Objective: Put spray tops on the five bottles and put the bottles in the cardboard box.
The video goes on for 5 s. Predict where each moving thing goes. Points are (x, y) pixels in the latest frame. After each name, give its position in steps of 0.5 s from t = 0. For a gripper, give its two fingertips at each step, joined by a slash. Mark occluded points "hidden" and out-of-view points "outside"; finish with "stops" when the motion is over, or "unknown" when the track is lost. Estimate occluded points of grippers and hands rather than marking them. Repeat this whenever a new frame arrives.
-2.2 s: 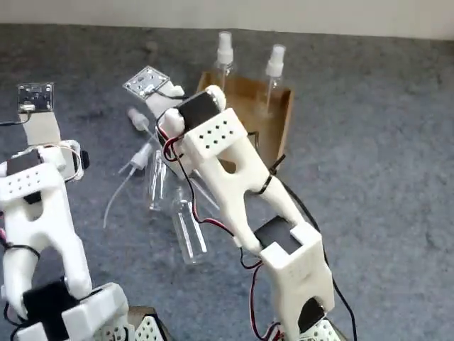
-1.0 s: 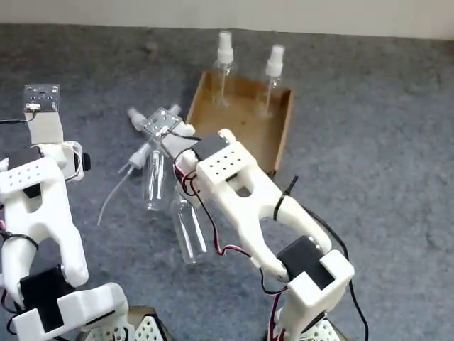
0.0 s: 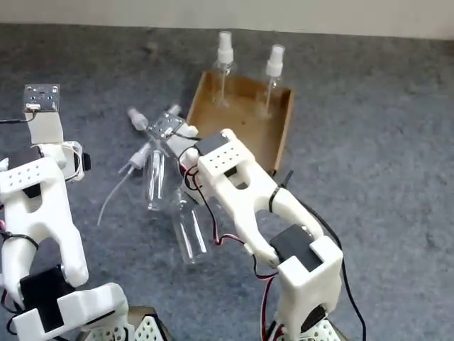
clear plastic bottle: (203, 196) (232, 234) (286, 217) (339, 200) (338, 201) (336, 205) (335, 208) (339, 201) (340, 197) (340, 197) (338, 194)
white spray top: (146, 128) (146, 128) (146, 128) (146, 128) (135, 136) (104, 154) (84, 174) (110, 207) (125, 229) (125, 221) (129, 209)
left gripper: (60, 185)/(77, 182) (62, 188)/(82, 185) (89, 163)/(111, 155) (116, 137)/(140, 126) (117, 137)/(135, 131) (100, 143)/(115, 144) (90, 155)/(103, 163) (108, 194)/(122, 203) (120, 218)/(134, 229) (120, 210)/(134, 219) (125, 192)/(139, 197)
right gripper: (194, 205)/(214, 190) (222, 243)/(243, 229) (275, 229)/(297, 216) (327, 215)/(352, 204) (326, 216)/(351, 205) (324, 220)/(349, 209) (323, 221)/(348, 210) (326, 213)/(351, 204) (328, 209)/(353, 200) (327, 209)/(352, 200) (325, 204)/(350, 195)

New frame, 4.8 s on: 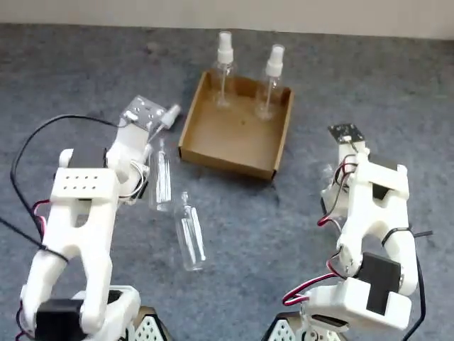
clear plastic bottle: (340, 198) (337, 190) hidden hidden hidden (186, 210) (183, 211) (183, 211) (183, 212) (189, 212) (200, 211)
white spray top: (123, 206) (135, 212) (137, 212) (133, 183) (117, 144) (108, 126) (111, 134) (103, 132) (120, 141) (152, 161) (179, 178)
left gripper: (119, 194)/(133, 201) (131, 190)/(146, 195) (132, 191)/(146, 195) (125, 161)/(140, 163) (98, 124)/(118, 117) (78, 108)/(105, 94) (81, 117)/(108, 104) (70, 116)/(98, 101) (90, 124)/(117, 111) (129, 141)/(152, 131) (160, 157)/(179, 148)
right gripper: (327, 210)/(352, 200) (322, 196)/(347, 187) (312, 182)/(337, 174) (262, 176)/(289, 162) (200, 199)/(228, 178) (163, 213)/(191, 190) (161, 218)/(188, 193) (161, 219)/(189, 194) (162, 220)/(189, 195) (167, 219)/(195, 193) (176, 217)/(205, 190)

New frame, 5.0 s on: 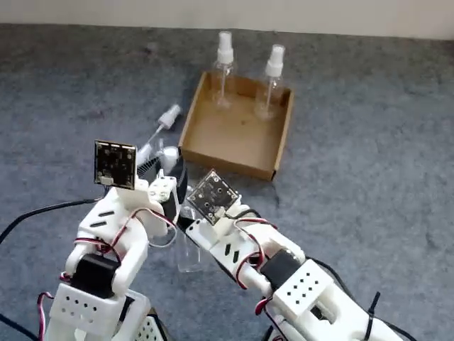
clear plastic bottle: (200, 211) (207, 207) (213, 202) (218, 194) (217, 165) (201, 149) (194, 159) (205, 164) (206, 155) hidden hidden
white spray top: (179, 178) (186, 175) (192, 171) (200, 163) (203, 133) (189, 118) (186, 132) (208, 144) (213, 126) (213, 101) (211, 82)
left gripper: (160, 157)/(179, 148) (163, 155)/(186, 151) (165, 153)/(190, 153) (157, 155)/(193, 160) (152, 162)/(192, 170) (159, 165)/(199, 188) (169, 164)/(206, 201) (170, 160)/(207, 193) (158, 158)/(193, 178) (136, 154)/(157, 163) (118, 150)/(128, 151)
right gripper: (176, 217)/(205, 190) (181, 212)/(210, 185) (185, 207)/(213, 179) (190, 194)/(221, 172) (191, 161)/(225, 143) (176, 148)/(210, 129) (168, 158)/(205, 142) (179, 163)/(219, 150) (188, 150)/(223, 137) (194, 130)/(225, 119) (199, 114)/(226, 105)

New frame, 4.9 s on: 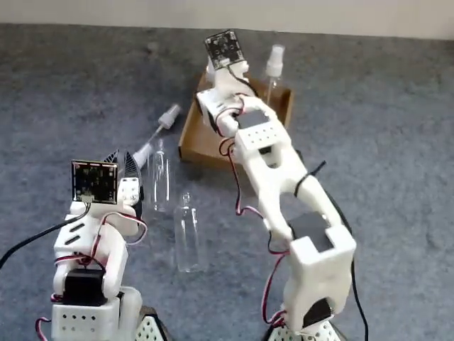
white spray top: (212, 82) (209, 81) (209, 80) (207, 80) (206, 86) (206, 90) hidden hidden hidden hidden hidden
right gripper: (199, 114)/(226, 105) (196, 114)/(223, 104) (196, 113)/(223, 104) (195, 112)/(222, 103) (193, 118)/(222, 108) (193, 119)/(223, 108) (194, 119)/(232, 102) (194, 119)/(238, 99) (189, 125)/(234, 103) (186, 128)/(231, 105) (185, 117)/(229, 94)

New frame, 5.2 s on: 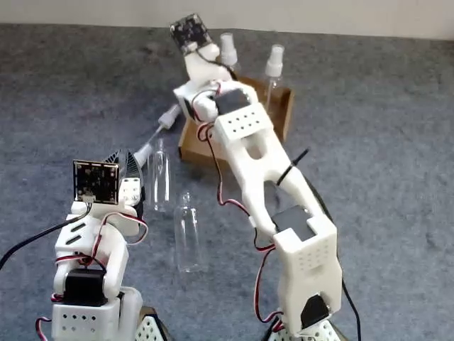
clear plastic bottle: (188, 234) (188, 234) (188, 234) (205, 235) (232, 228) (292, 213) (341, 206) (349, 209) (355, 210) stops
clear plastic bottle: (159, 176) (159, 176) (159, 176) (159, 176) (159, 176) (159, 176) (160, 177) (164, 179) (168, 181) (175, 183) (181, 184)
white spray top: (128, 172) (128, 172) (128, 172) (128, 172) (128, 172) (128, 172) (129, 173) (134, 176) (136, 179) (131, 181) (126, 183)
left gripper: (120, 150)/(129, 151) (120, 150)/(129, 151) (109, 151)/(120, 151) (99, 150)/(110, 149) (90, 146)/(103, 145) (105, 144)/(123, 147) (122, 145)/(144, 153) (132, 151)/(150, 159) (139, 157)/(153, 166) (133, 163)/(148, 171) (127, 169)/(142, 176)
right gripper: (185, 112)/(228, 90) (182, 137)/(223, 116) (183, 200)/(220, 179) (197, 224)/(226, 209) (220, 235)/(243, 225) (279, 223)/(303, 212) (327, 219)/(353, 209) (334, 221)/(360, 212) (340, 221)/(365, 213) (340, 219)/(366, 211) (341, 217)/(366, 209)

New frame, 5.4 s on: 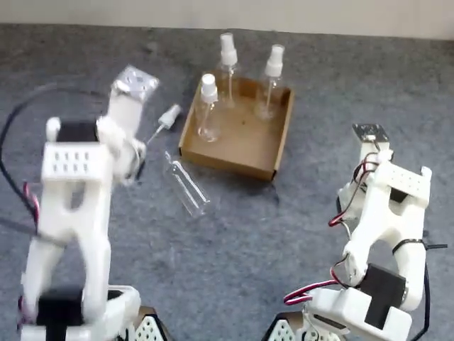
clear plastic bottle: (355, 206) hidden hidden (299, 151) (215, 190) (190, 209) (190, 209) (192, 207) stops
white spray top: (122, 185) hidden hidden (128, 188) (109, 157) (114, 135) (119, 132) (122, 134) (126, 136) (130, 137) (133, 139)
left gripper: (123, 173)/(137, 180) (129, 200)/(143, 205) (130, 202)/(144, 207) (126, 166)/(143, 169) (93, 134)/(124, 132) (86, 119)/(120, 108) (88, 118)/(123, 105) (92, 120)/(127, 107) (95, 122)/(131, 109) (98, 124)/(135, 112) (102, 125)/(140, 115)
right gripper: (341, 215)/(367, 207) (337, 228)/(362, 220) (337, 201)/(363, 193) (279, 157)/(310, 147) (195, 204)/(225, 180) (168, 219)/(199, 193) (167, 218)/(199, 192) (169, 215)/(201, 189) (172, 211)/(204, 186) stops

